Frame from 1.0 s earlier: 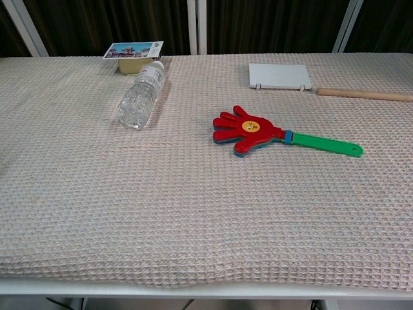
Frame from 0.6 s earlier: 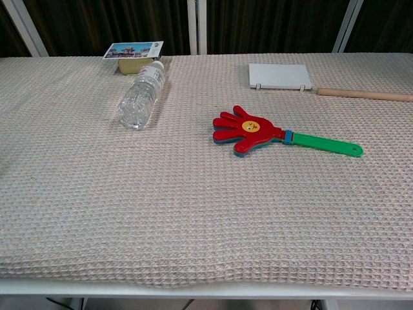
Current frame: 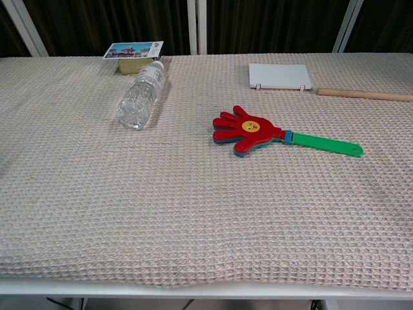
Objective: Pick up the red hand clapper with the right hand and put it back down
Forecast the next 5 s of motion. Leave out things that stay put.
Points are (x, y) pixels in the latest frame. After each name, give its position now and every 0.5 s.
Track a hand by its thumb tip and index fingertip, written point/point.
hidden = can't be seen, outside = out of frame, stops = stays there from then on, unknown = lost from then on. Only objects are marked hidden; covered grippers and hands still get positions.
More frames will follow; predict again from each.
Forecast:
red hand clapper with green handle: (277, 134) (277, 134) (277, 134) (277, 134) (277, 133) (277, 131) (278, 126) (277, 117) (276, 104) (275, 70) (275, 35)
right robot hand: outside (350, 147)/(336, 80) (307, 146)/(297, 96) (290, 146)/(283, 115) (281, 144)/(277, 123) (278, 140)/(275, 125) (278, 134)/(275, 120) (276, 123)/(274, 111) (275, 110)/(273, 98) (273, 79)/(275, 65) (272, 46)/(275, 29)

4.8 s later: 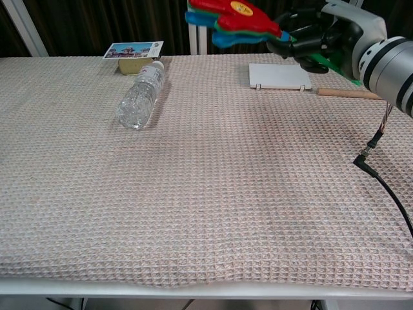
red hand clapper with green handle: (271, 31) (280, 40) (289, 48) (296, 27) (333, 10) (342, 21) (325, 32) (336, 0) (317, 40) (289, 77) (281, 110)
right robot hand: (268, 43)/(272, 27) (279, 51)/(279, 33) (289, 57)/(285, 37) (295, 39)/(291, 17) (318, 15)/(319, 6) (329, 25)/(329, 16) (318, 38)/(317, 24) (317, 2)/(320, 0) (309, 45)/(308, 33) (288, 85)/(284, 66) (282, 117)/(272, 94)

